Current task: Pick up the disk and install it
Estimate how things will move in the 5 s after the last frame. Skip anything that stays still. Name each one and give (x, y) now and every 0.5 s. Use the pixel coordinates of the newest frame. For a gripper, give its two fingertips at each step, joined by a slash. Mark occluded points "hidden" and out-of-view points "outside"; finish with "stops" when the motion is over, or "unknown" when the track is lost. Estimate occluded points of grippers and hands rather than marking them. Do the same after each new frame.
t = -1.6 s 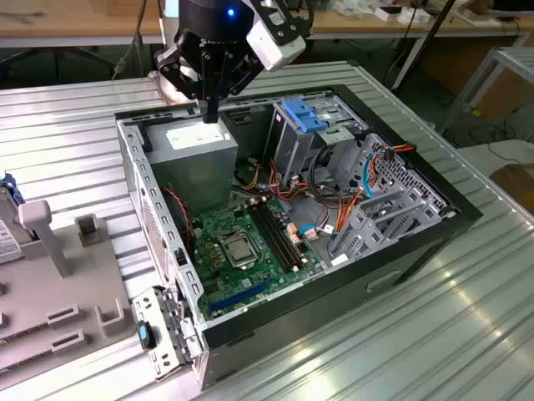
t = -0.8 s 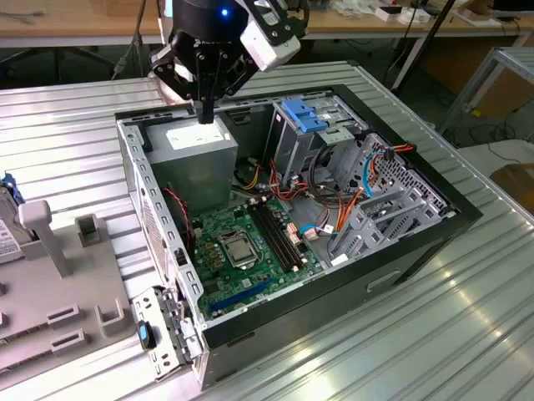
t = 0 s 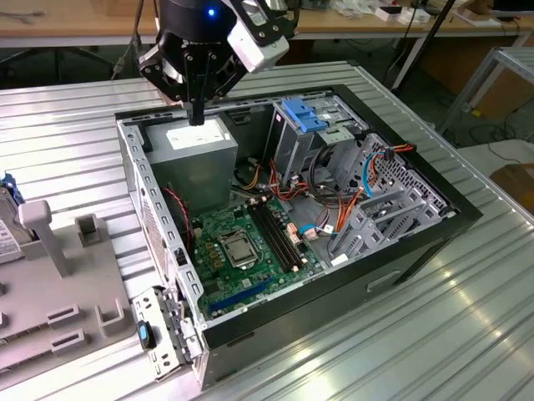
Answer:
gripper: (199, 121)/(199, 121) (193, 122)/(192, 122) (186, 123)/(186, 123) (173, 126)/(173, 126) (147, 130)/(147, 130) (114, 131)/(113, 131) (81, 136)/(80, 136) (46, 141)/(45, 141) (10, 146)/(9, 147) outside outside

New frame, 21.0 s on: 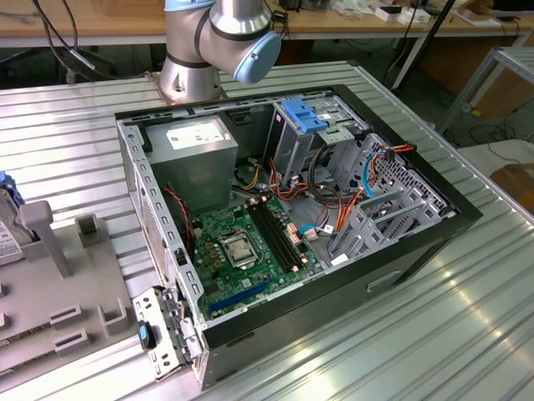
hard disk in blue caddy: (8, 224) (8, 224) (8, 224) (8, 222) (8, 219) (8, 218) (8, 217) (8, 217) (7, 214) (6, 210) (6, 206)

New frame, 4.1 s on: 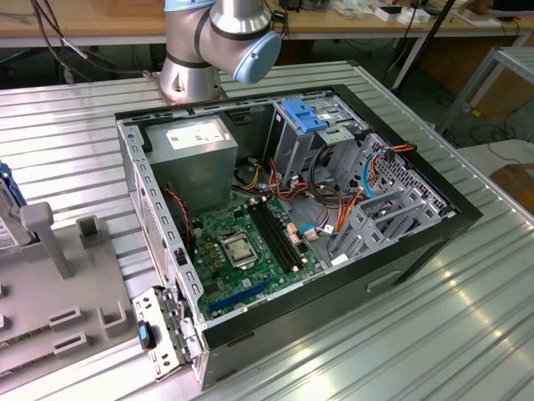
hard disk in blue caddy: (7, 213) (6, 209) (6, 205) (5, 203) (5, 200) (4, 198) (4, 190) (3, 181) (1, 174) hidden hidden

